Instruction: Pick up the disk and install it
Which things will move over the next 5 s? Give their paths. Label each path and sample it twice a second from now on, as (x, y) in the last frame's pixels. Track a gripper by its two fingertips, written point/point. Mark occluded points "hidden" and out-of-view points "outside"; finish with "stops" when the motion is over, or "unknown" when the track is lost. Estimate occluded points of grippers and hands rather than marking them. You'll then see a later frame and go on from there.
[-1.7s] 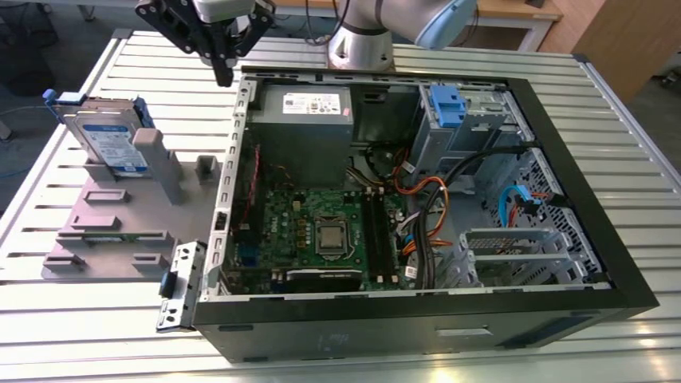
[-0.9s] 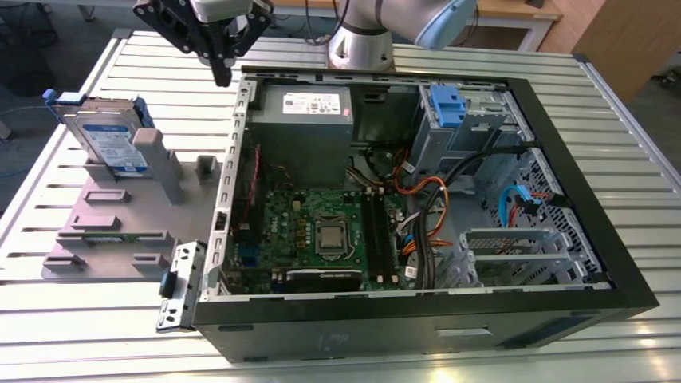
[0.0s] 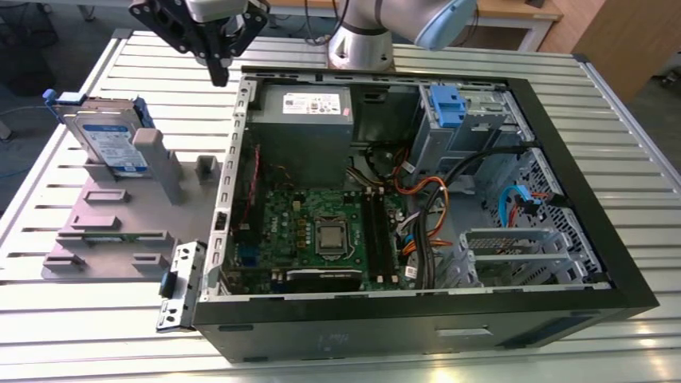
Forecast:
gripper: (231, 95)/(230, 95) (228, 95)/(228, 95) (226, 95)/(226, 95) (224, 95)/(223, 95) (222, 95)/(221, 95) (220, 96)/(219, 96) (218, 96)/(217, 96) (216, 96)/(216, 96) (214, 96)/(214, 96) stops

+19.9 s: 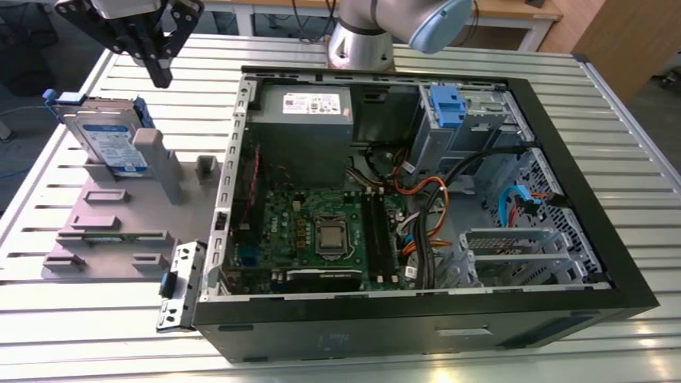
gripper: (176, 99)/(175, 99) (175, 99)/(174, 99) (174, 100)/(173, 100) (172, 100)/(172, 100) (172, 100)/(171, 100) (170, 100)/(169, 100) (168, 100)/(168, 100) (166, 100)/(166, 100) stops

